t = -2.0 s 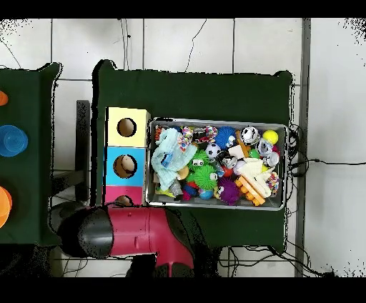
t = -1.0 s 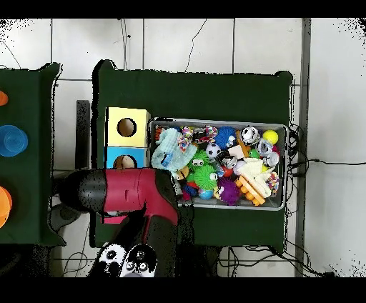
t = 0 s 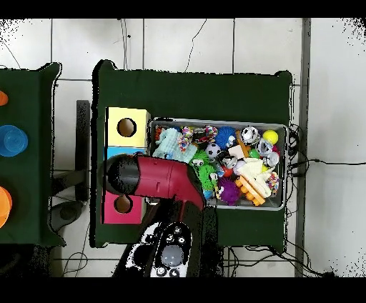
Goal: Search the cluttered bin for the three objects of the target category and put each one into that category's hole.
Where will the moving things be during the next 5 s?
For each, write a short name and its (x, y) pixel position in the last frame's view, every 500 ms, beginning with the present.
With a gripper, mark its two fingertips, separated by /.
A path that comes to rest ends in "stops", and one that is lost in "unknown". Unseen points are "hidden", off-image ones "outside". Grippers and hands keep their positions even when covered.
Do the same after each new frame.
gripper: (152, 161)/(162, 168) (154, 138)/(164, 144) (149, 144)/(159, 150) (143, 155)/(153, 162) (146, 163)/(156, 170) (179, 161)/(187, 170) (170, 161)/(178, 169) (154, 158)/(162, 166) (159, 156)/(167, 164) stops

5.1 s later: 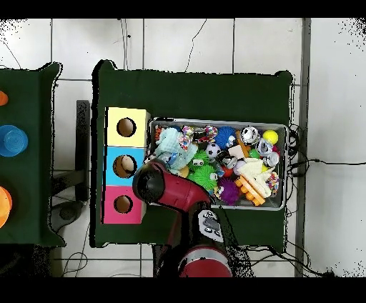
gripper: (156, 157)/(164, 165) (151, 159)/(159, 167) (153, 162)/(160, 170) (158, 165)/(165, 173) (161, 165)/(168, 174) (158, 168)/(164, 179) (159, 171)/(163, 183) (173, 167)/(174, 179) (170, 164)/(170, 175) (159, 162)/(159, 174) (162, 159)/(161, 171)

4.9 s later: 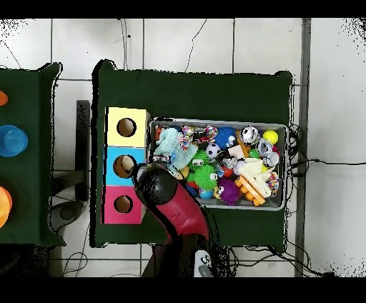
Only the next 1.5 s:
gripper: (160, 161)/(159, 172) (173, 155)/(171, 166) (185, 158)/(183, 169) (181, 154)/(181, 165)

